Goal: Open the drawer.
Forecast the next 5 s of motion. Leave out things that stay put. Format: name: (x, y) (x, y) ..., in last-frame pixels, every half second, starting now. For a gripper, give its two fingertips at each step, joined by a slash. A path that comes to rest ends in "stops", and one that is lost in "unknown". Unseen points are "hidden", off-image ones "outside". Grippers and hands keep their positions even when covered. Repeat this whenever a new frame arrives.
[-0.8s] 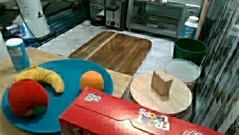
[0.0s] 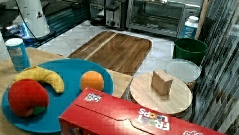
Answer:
black robot gripper: outside outside (99, 17)/(113, 15) (94, 27)/(109, 23) (89, 37)/(104, 32) (85, 47)/(99, 40) (84, 57)/(98, 50) (82, 63)/(96, 56) (81, 66)/(95, 60) stops

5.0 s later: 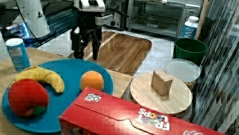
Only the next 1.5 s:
black robot gripper: (81, 67)/(95, 60) (89, 60)/(102, 54) (98, 53)/(109, 49) (107, 46)/(116, 43)

